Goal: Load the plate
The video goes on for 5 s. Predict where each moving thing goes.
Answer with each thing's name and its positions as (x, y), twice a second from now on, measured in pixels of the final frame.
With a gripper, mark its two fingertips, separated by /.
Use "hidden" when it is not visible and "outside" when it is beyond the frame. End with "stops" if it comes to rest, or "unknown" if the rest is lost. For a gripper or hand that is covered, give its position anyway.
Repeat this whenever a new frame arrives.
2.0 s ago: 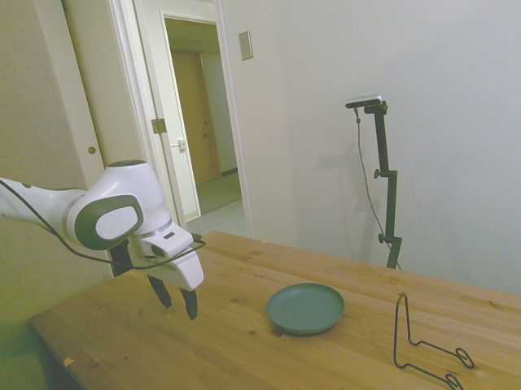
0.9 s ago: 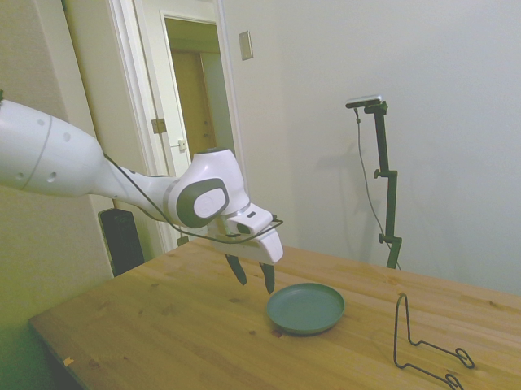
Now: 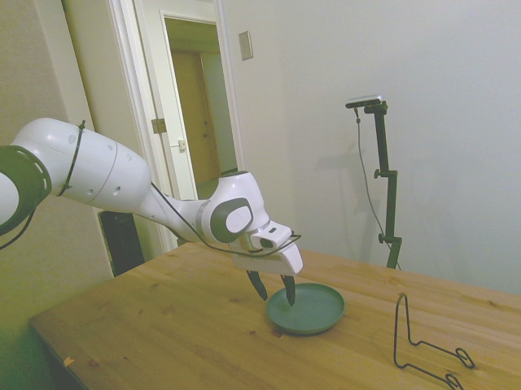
green plate: (305, 309) (305, 309) (305, 309) (308, 310) (314, 311) (317, 314) (317, 284) (321, 256) (328, 251) (352, 241) (366, 246)
gripper: (290, 300)/(266, 295) (293, 300)/(268, 299) (295, 300)/(271, 300) (293, 302)/(273, 302) (287, 305)/(279, 305) (284, 303)/(284, 303) (283, 274)/(283, 274) (289, 232)/(289, 232) (297, 225)/(297, 225) (324, 204)/(324, 204) (336, 206)/(336, 206)

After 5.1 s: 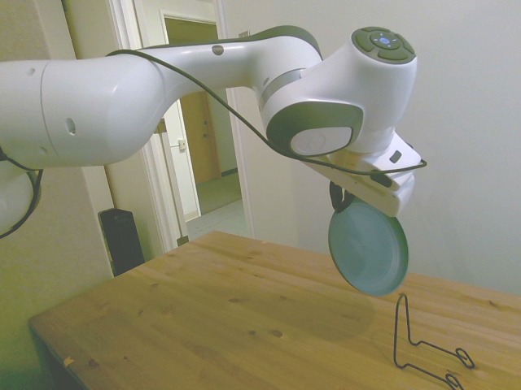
green plate: (368, 248) (385, 247) (396, 259) (406, 275) (414, 291) (419, 305) (421, 312) (423, 318) (423, 322) stops
gripper: (338, 208)/(338, 208) (352, 207)/(352, 207) (368, 215)/(368, 215) (378, 229)/(378, 229) (387, 248)/(387, 248) (392, 260)/(392, 260) (394, 267)/(394, 267) (396, 271)/(396, 271) (398, 272)/(398, 272) (406, 270)/(391, 258) (413, 217)/(379, 206)

